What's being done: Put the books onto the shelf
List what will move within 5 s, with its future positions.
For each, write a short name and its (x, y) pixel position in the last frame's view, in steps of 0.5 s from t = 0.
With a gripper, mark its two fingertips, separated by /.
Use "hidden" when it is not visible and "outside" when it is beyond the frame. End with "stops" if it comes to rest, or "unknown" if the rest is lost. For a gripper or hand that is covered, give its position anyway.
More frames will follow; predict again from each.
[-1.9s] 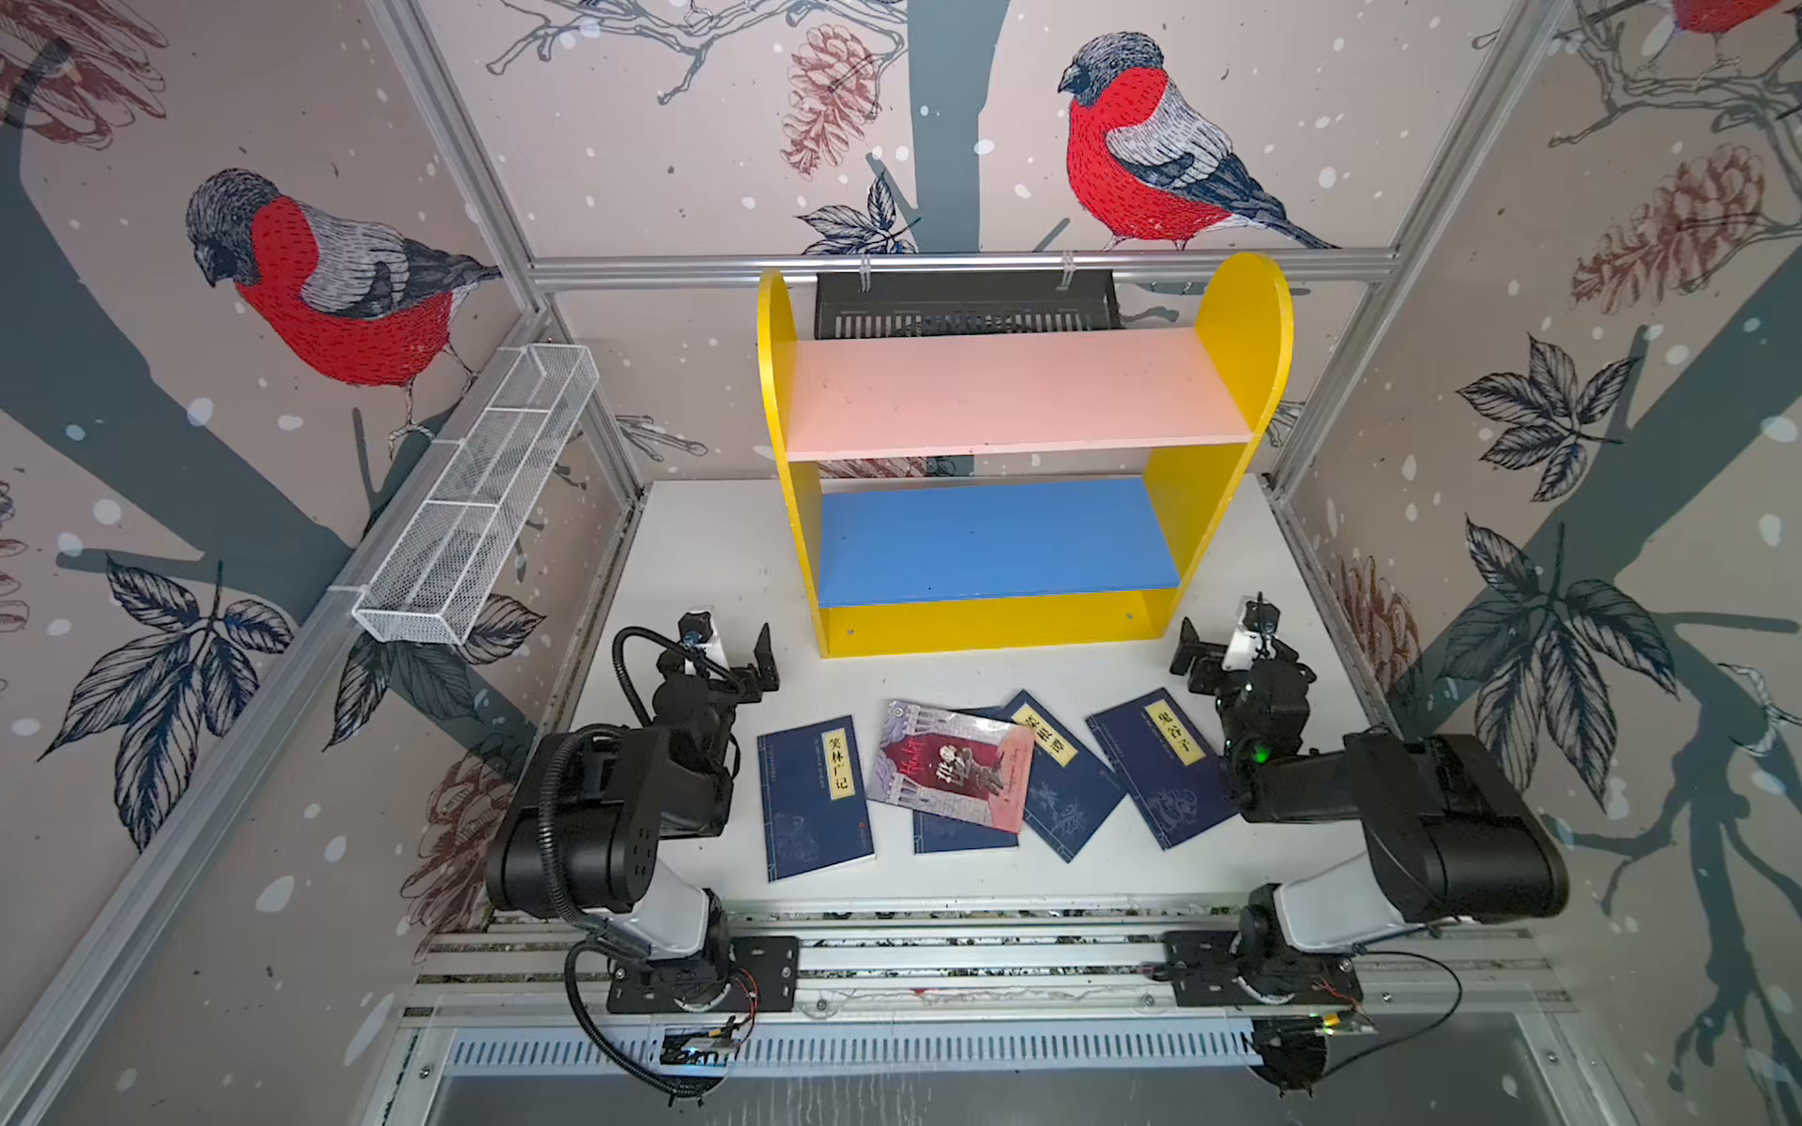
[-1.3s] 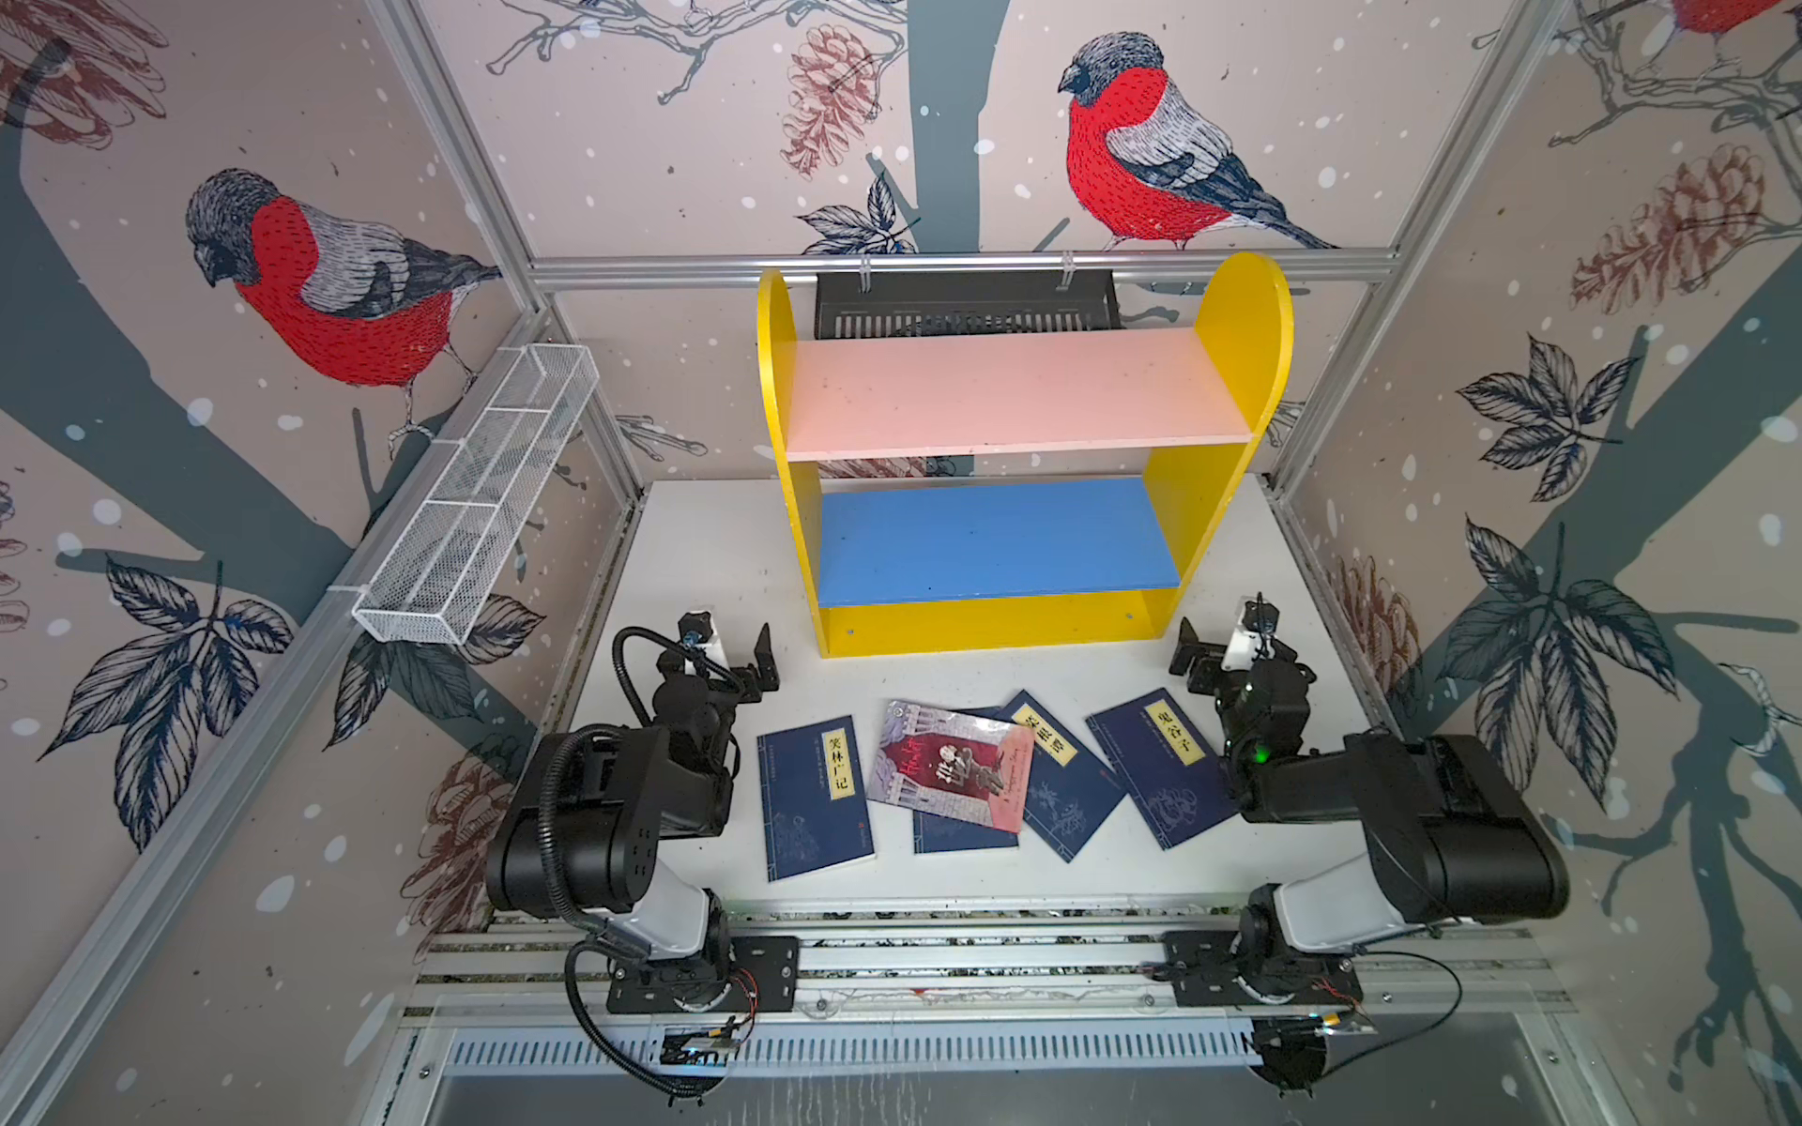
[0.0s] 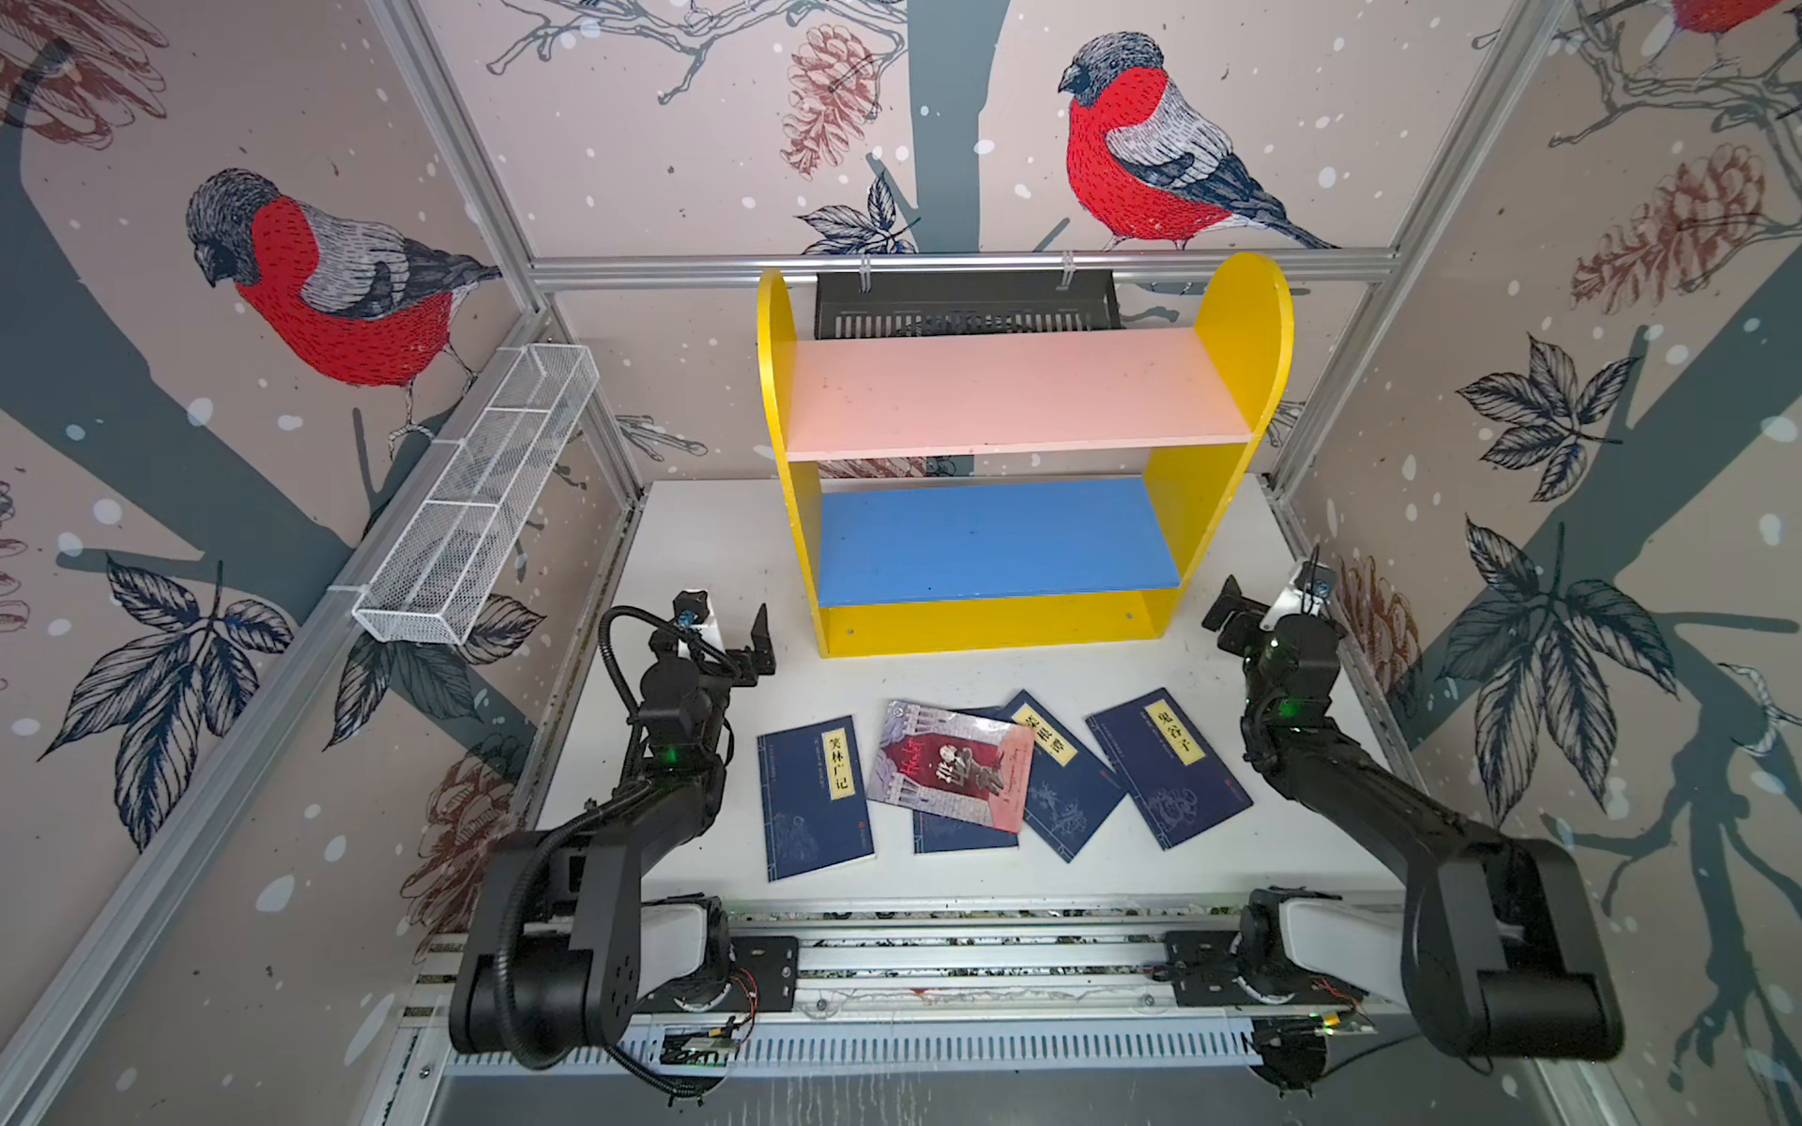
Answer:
robot's left gripper: (694, 608)/(762, 607) (690, 601)/(762, 605) (694, 599)/(765, 593) (740, 631)/(802, 627) (775, 654)/(827, 658) (782, 660)/(831, 663) (783, 661)/(832, 663) (783, 665)/(832, 665) stops
robot's right gripper: (1231, 581)/(1303, 606) (1218, 654)/(1278, 696) (1087, 702)/(1146, 719) (1027, 754)/(1084, 759) (990, 757)/(1040, 761) (977, 752)/(1011, 755) (1006, 748)/(1018, 750) (1006, 753)/(1023, 757) (1004, 756)/(1010, 757) (1018, 736)/(1019, 736) (1032, 717)/(1033, 717)

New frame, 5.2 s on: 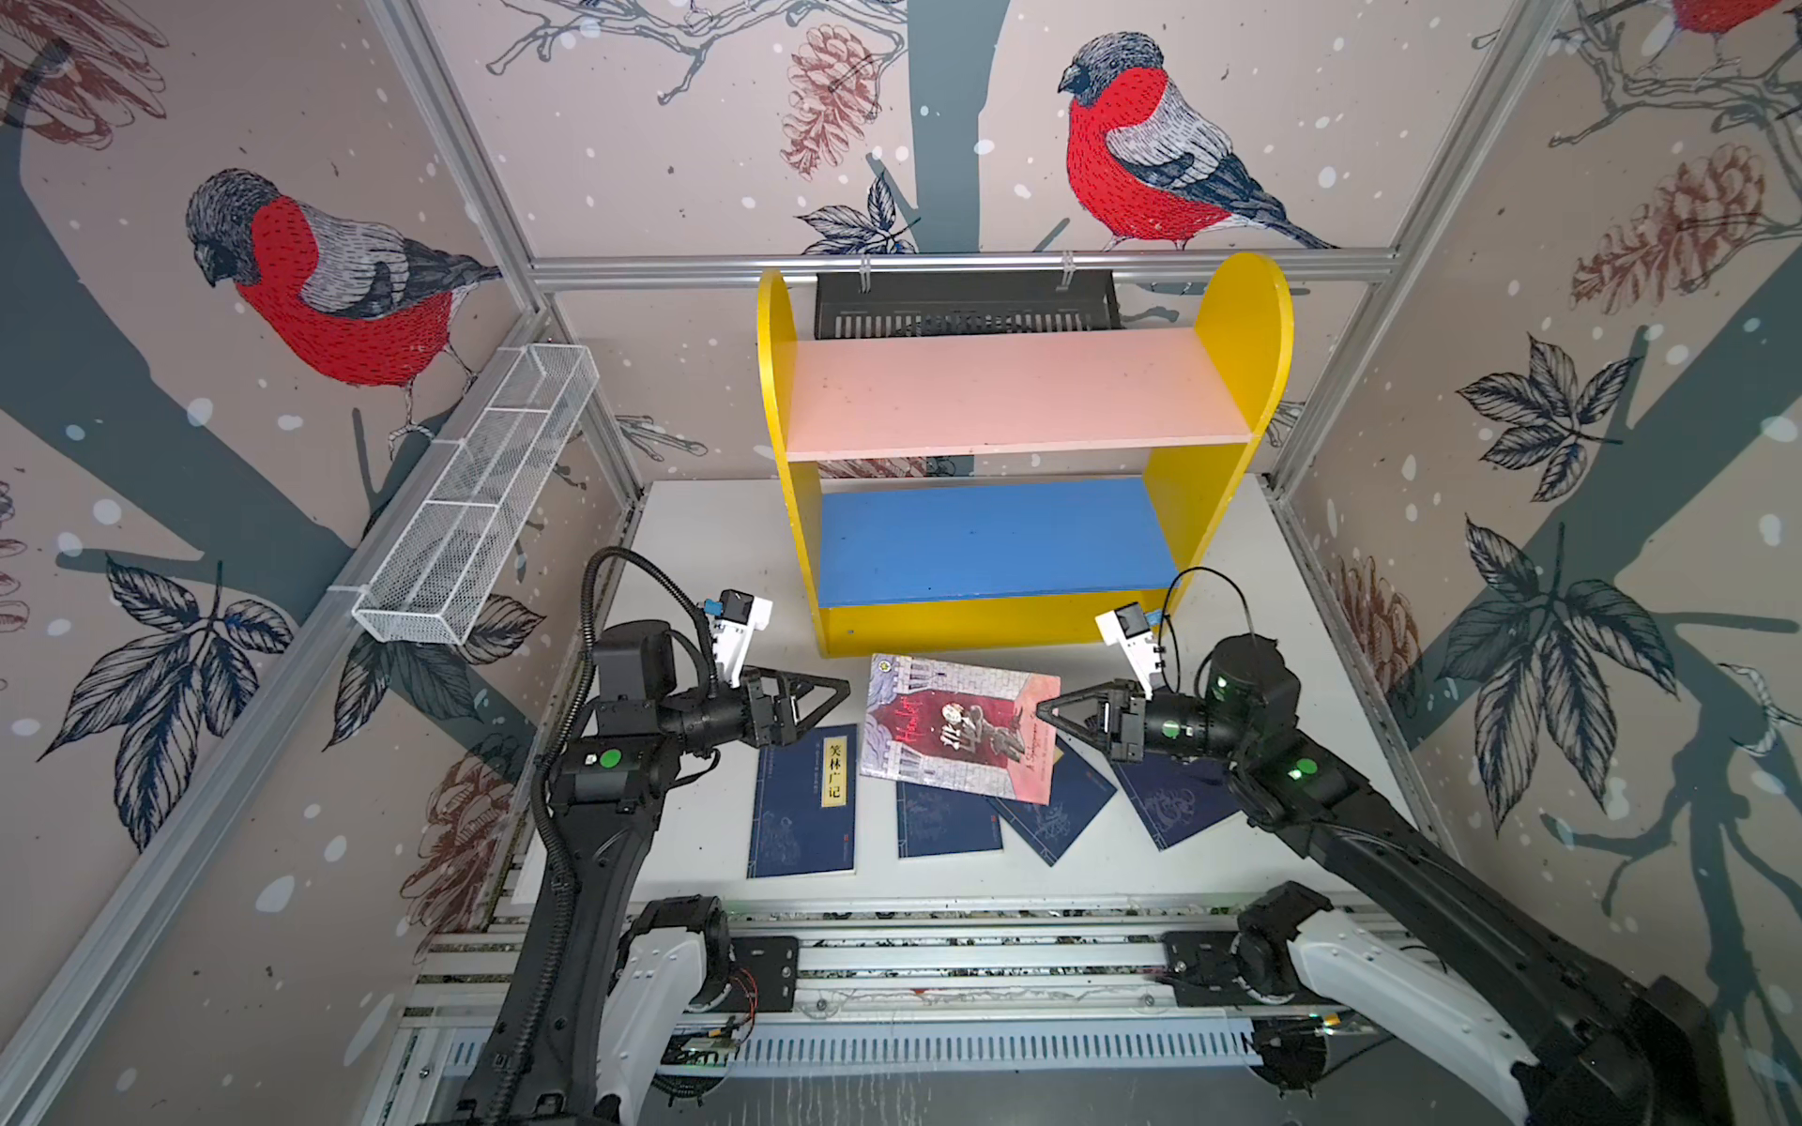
pink illustrated book: (960, 729) (952, 712) (933, 703) (927, 669) (926, 641) (926, 615) (940, 556) (960, 450) (943, 398) (916, 392) (905, 403)
robot's left gripper: (815, 680)/(846, 687) (851, 698)/(867, 708) (870, 692)/(871, 694) (867, 661)/(867, 662) (864, 631)/(865, 632) (864, 628)/(864, 629) (826, 570)/(854, 591) (724, 504)/(788, 517) (732, 507)/(793, 522) (756, 489)/(807, 499) (778, 482)/(808, 473)
robot's right gripper: (1039, 708)/(1039, 707) (1036, 691)/(1036, 690) (1015, 680)/(1015, 679) (1009, 670)/(1007, 662) (1009, 677)/(1004, 669) (994, 660)/(994, 659) (1010, 595)/(1010, 594) (1025, 479)/(1025, 480) (1004, 424)/(1005, 426) (978, 419)/(978, 421) (967, 430)/(967, 432)

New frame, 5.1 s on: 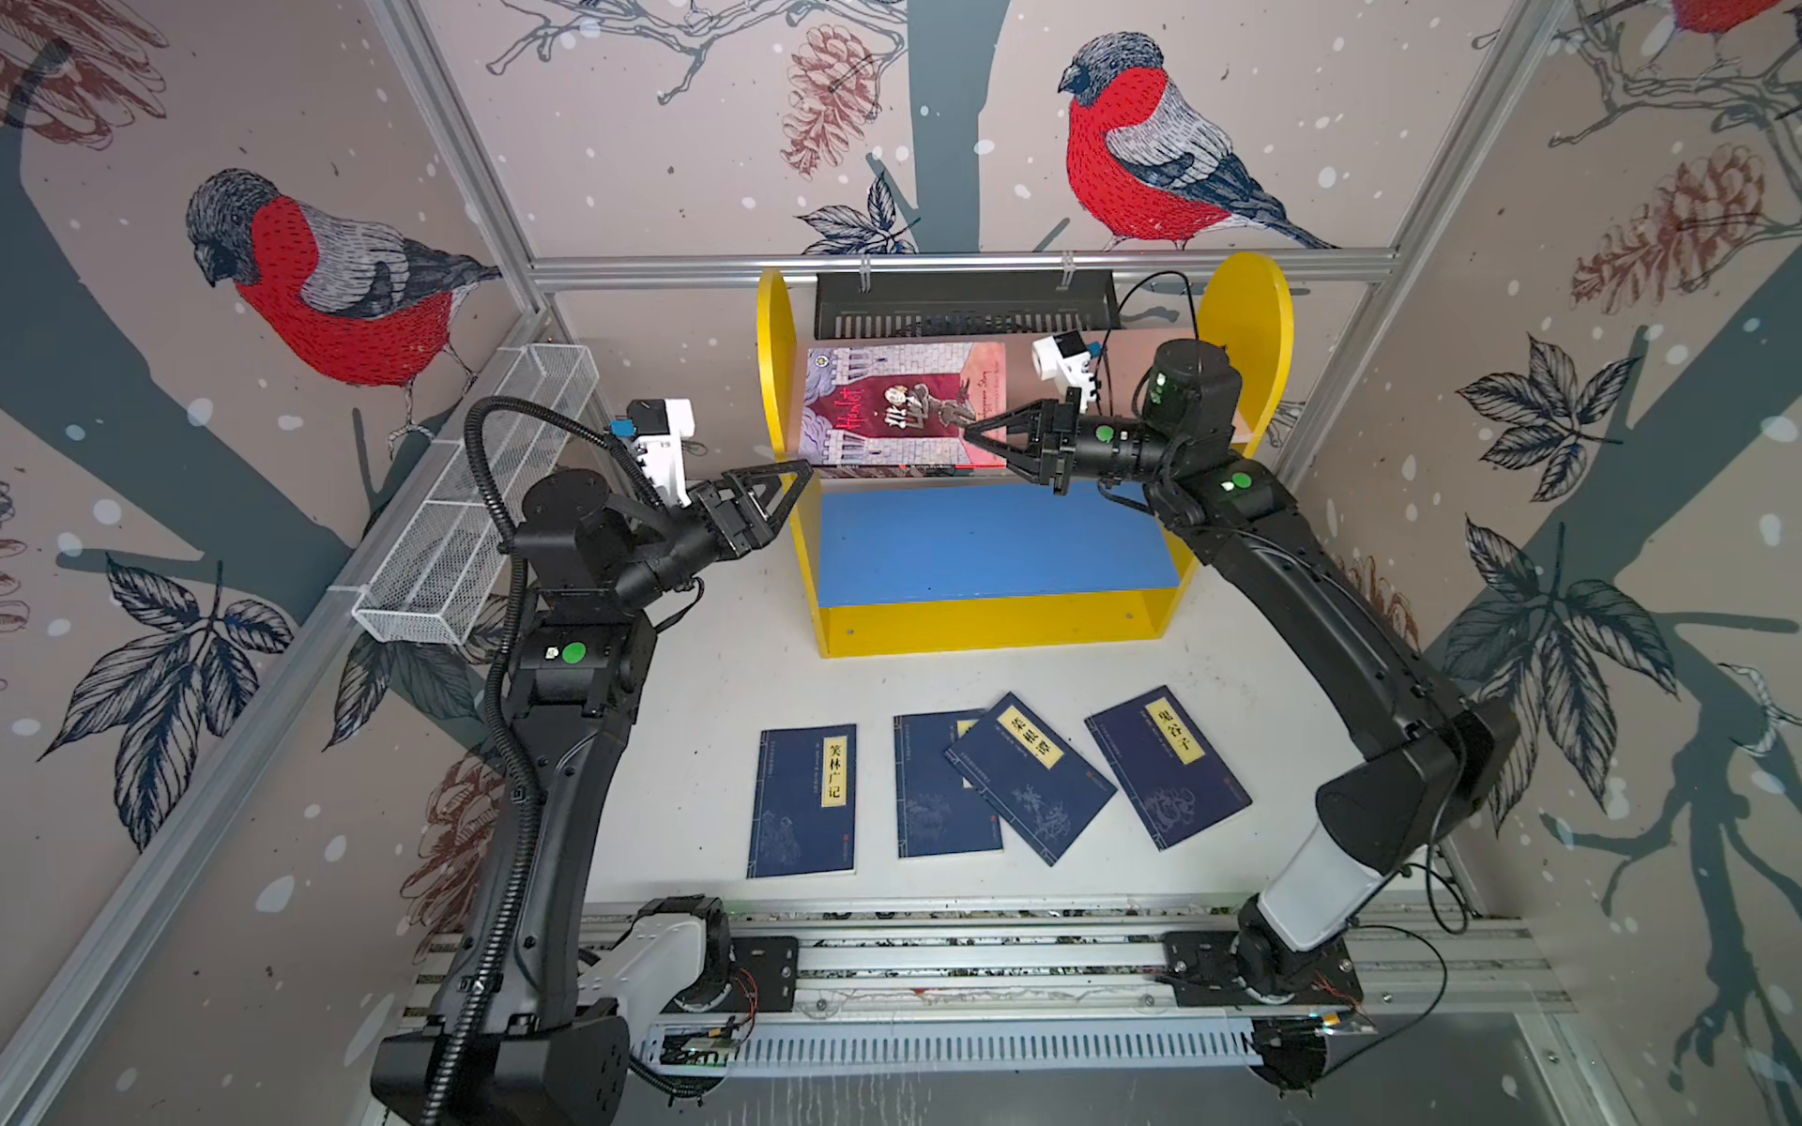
robot's left gripper: (779, 477)/(807, 467) (802, 472)/(816, 462) (823, 461)/(824, 460) (813, 456)/(814, 454) (812, 453)/(813, 451) (813, 456)/(814, 454) (815, 456)/(816, 454) (792, 463)/(799, 435) (763, 446)/(773, 425) (764, 451)/(774, 430) (746, 436)/(769, 422)
robot's right gripper: (965, 434)/(965, 436) (967, 444)/(967, 446) (964, 457)/(964, 462) (971, 462)/(971, 480) (961, 469)/(961, 484) (963, 466)/(963, 476) (969, 463)/(969, 465) (978, 448)/(978, 450) (977, 443)/(977, 446) (975, 427)/(976, 450) (987, 427)/(990, 457)

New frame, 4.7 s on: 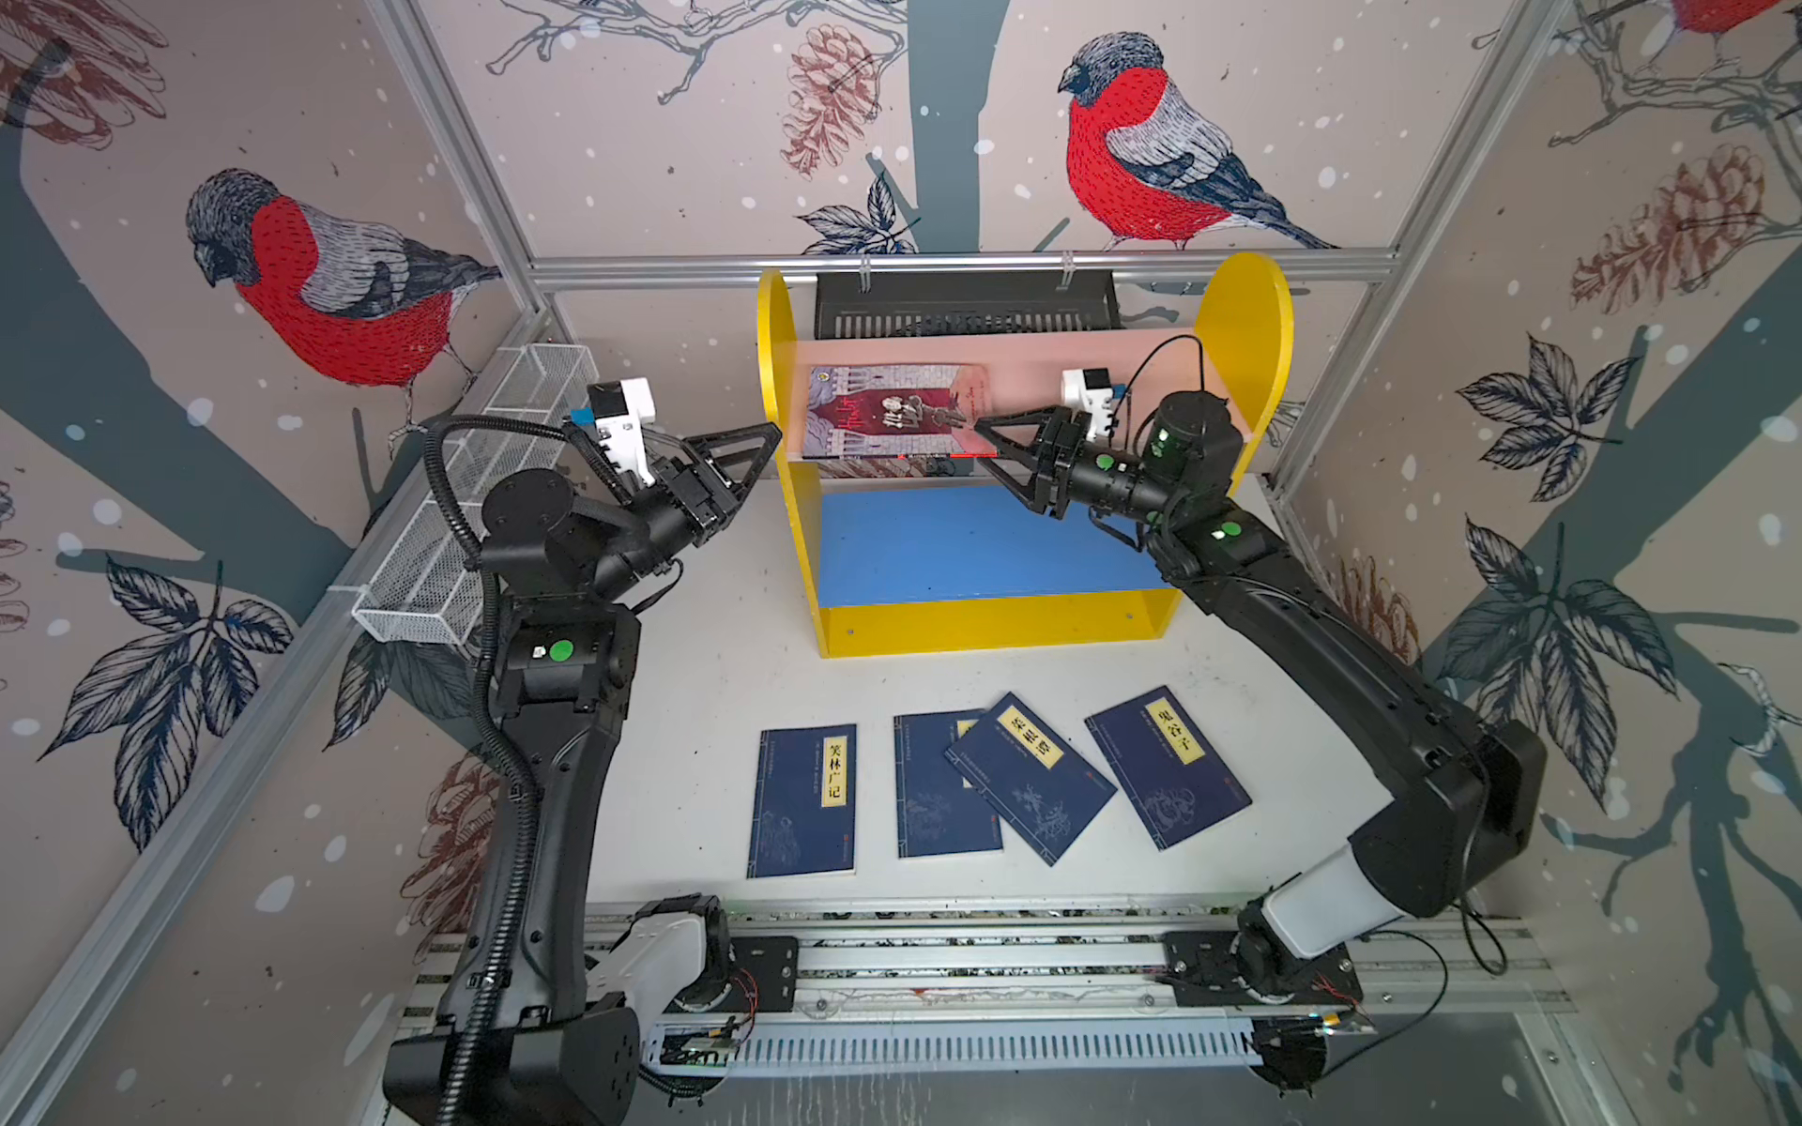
robot's left gripper: (763, 450)/(775, 430) (721, 423)/(759, 420) (704, 439)/(763, 455) (745, 456)/(804, 476) (746, 454)/(805, 472) stops
robot's right gripper: (979, 423)/(980, 451) (1000, 431)/(1007, 459) (1007, 418)/(1028, 432) (991, 399)/(1017, 412) (965, 387)/(988, 402) (950, 377)/(971, 392) (989, 403)/(1013, 419) (985, 426)/(1009, 441) (973, 417)/(995, 432) (962, 411)/(983, 426) (955, 405)/(975, 420)

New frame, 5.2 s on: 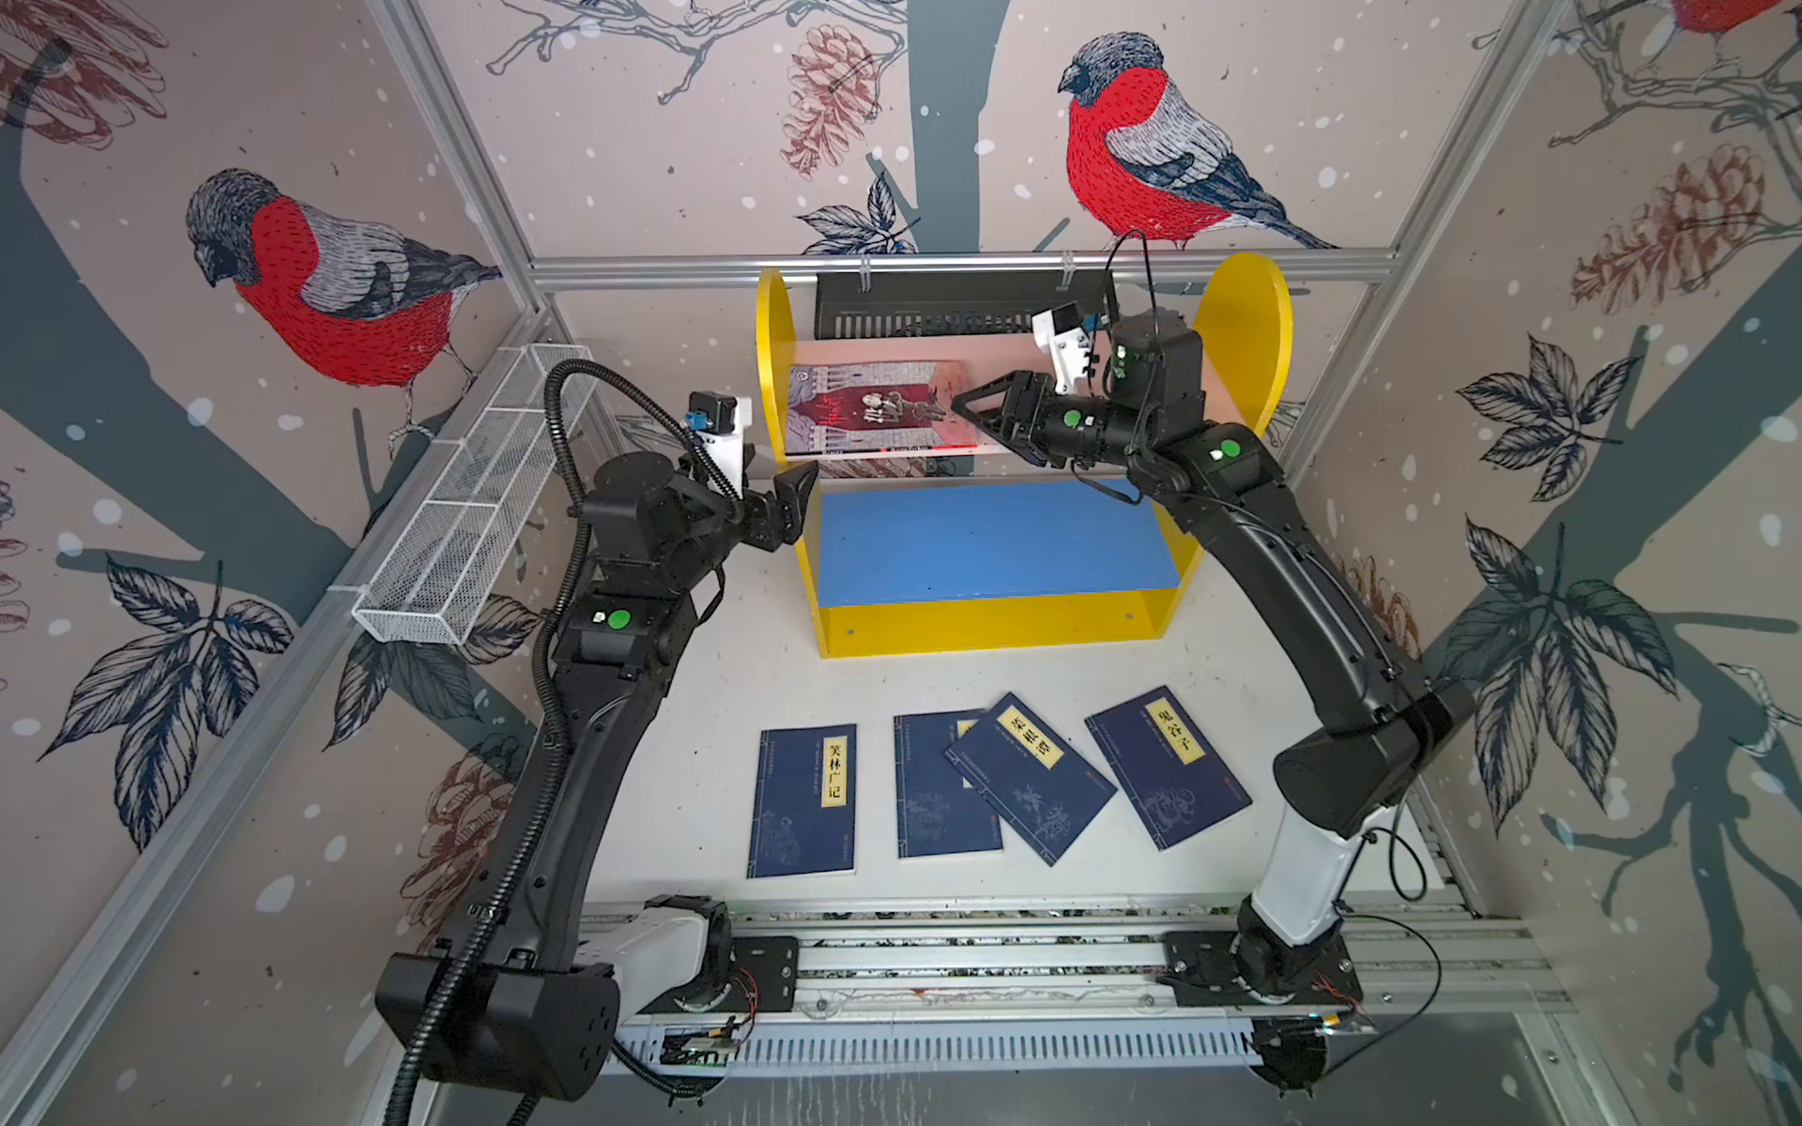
robot's left gripper: (756, 448)/(815, 465) (748, 445)/(807, 462) (707, 428)/(774, 438) (705, 430)/(771, 434) (714, 435)/(778, 439) (713, 438)/(778, 443) (756, 540)/(814, 557) (801, 629)/(843, 635) (810, 696)/(848, 686) (826, 723)/(860, 707) (833, 735)/(864, 716)
robot's right gripper: (953, 404)/(973, 419) (981, 392)/(1006, 407) (980, 409)/(1006, 420) (966, 414)/(990, 425) (953, 418)/(975, 430) (976, 405)/(1000, 418) (1078, 466)/(1106, 476) (1086, 679)/(1117, 691) (1071, 714)/(1104, 731) (1057, 701)/(1090, 714) (1053, 729)/(1086, 741)

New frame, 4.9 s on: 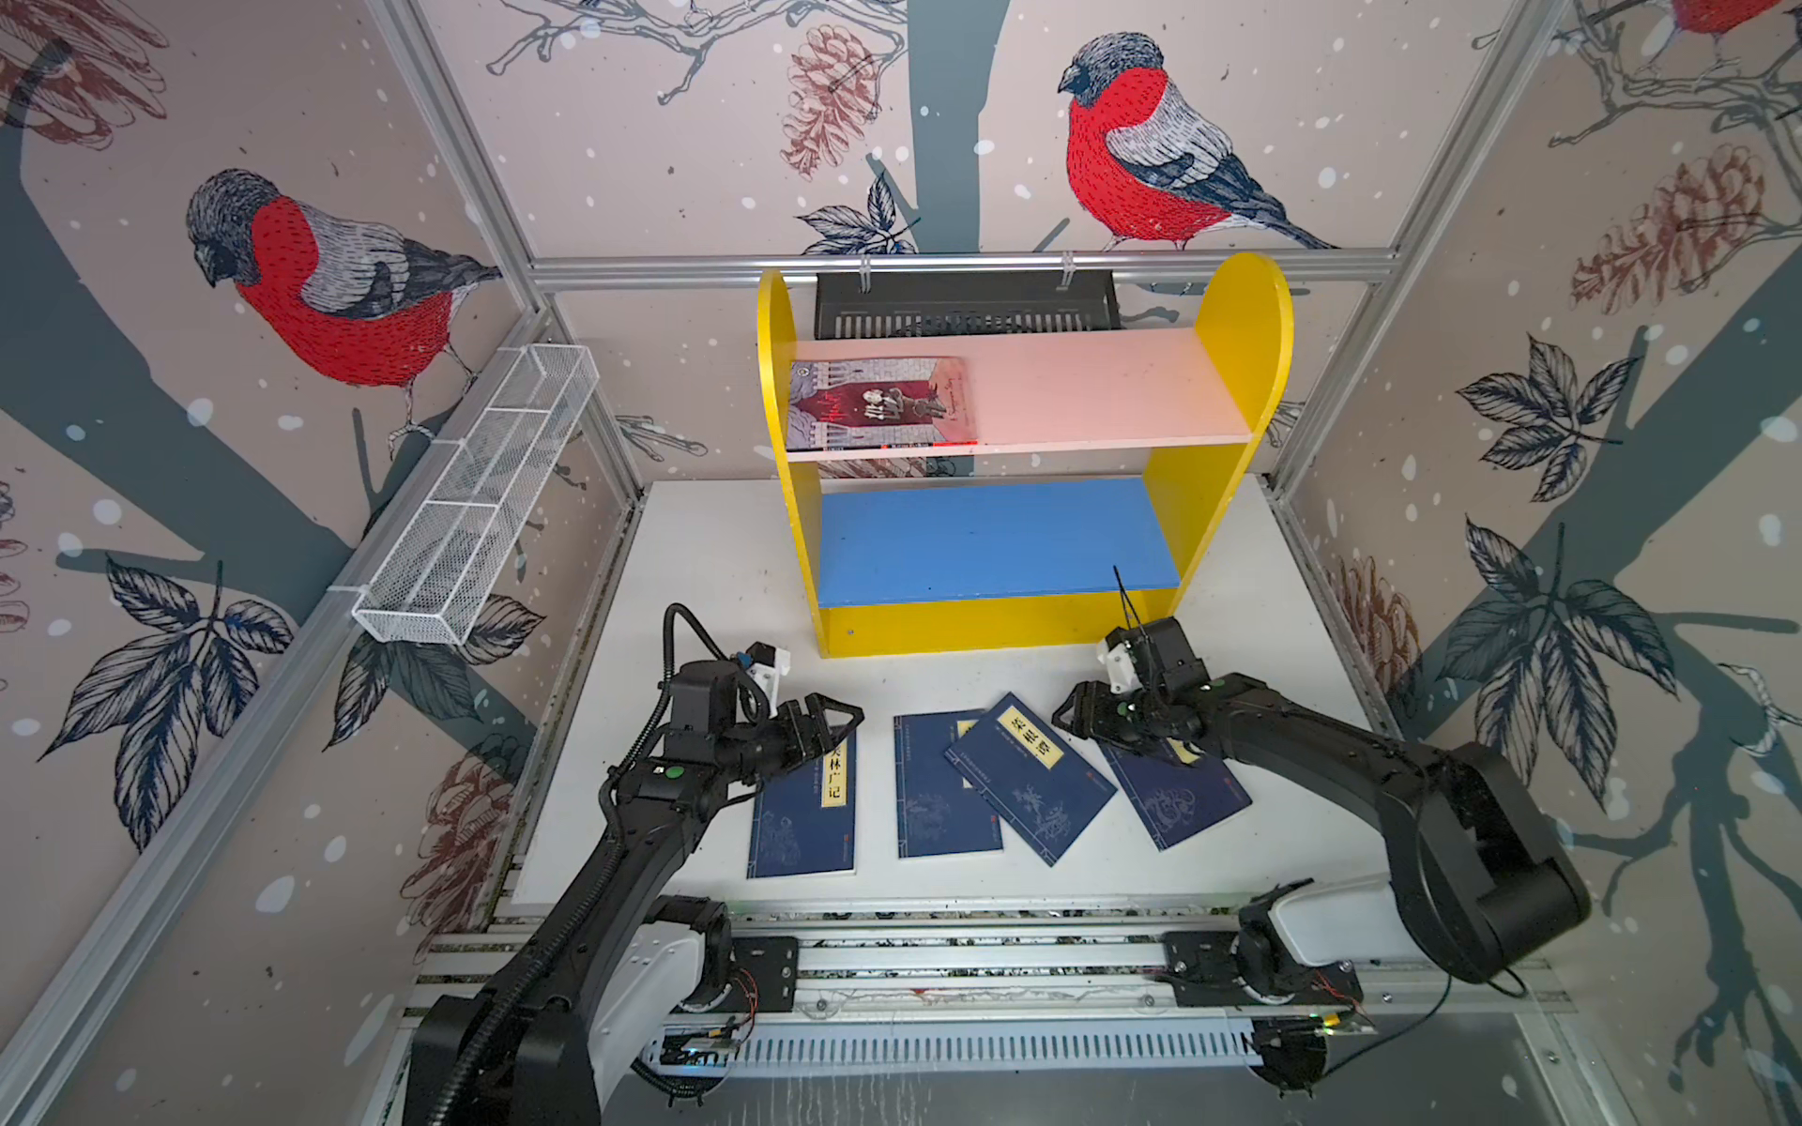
navy book with yellow label: (1031, 777) (1031, 777) (1019, 783) (1009, 785) (999, 786) (994, 788) (986, 785) (986, 785) (991, 785) stops
robot's left gripper: (830, 733)/(862, 714) (869, 751)/(902, 736) (898, 760)/(930, 747) (896, 771)/(930, 758) (903, 778)/(935, 766) (920, 787)/(949, 776) (937, 788)/(962, 778) (937, 788)/(961, 779) (942, 786)/(965, 777) stops
robot's right gripper: (1054, 721)/(1086, 732) (1049, 742)/(1081, 755) (1042, 757)/(1075, 768) (1027, 769)/(1059, 779) (1028, 771)/(1059, 782) (1026, 789)/(1051, 800) (1020, 789)/(1039, 801) (1027, 789)/(1049, 802) (1030, 802)/(1044, 812) (1035, 804)/(1042, 809) (1040, 787)/(1042, 789)

